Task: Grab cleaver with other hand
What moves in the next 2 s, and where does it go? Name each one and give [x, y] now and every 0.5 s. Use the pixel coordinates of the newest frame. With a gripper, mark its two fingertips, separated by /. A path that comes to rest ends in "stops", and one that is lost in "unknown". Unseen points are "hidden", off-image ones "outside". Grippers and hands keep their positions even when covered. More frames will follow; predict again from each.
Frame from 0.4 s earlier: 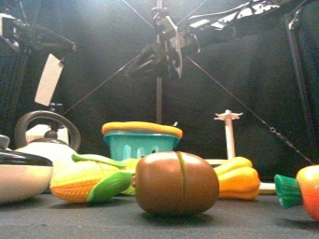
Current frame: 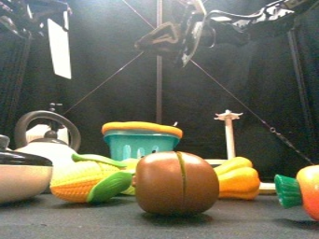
white toy cleaver: [60, 44] [77, 29] [85, 30] [92, 32] [100, 33]
right gripper: [136, 43]/[136, 48] [134, 39]/[130, 57] [123, 40]/[122, 53] [113, 40]/[113, 49] [103, 41]/[105, 45]

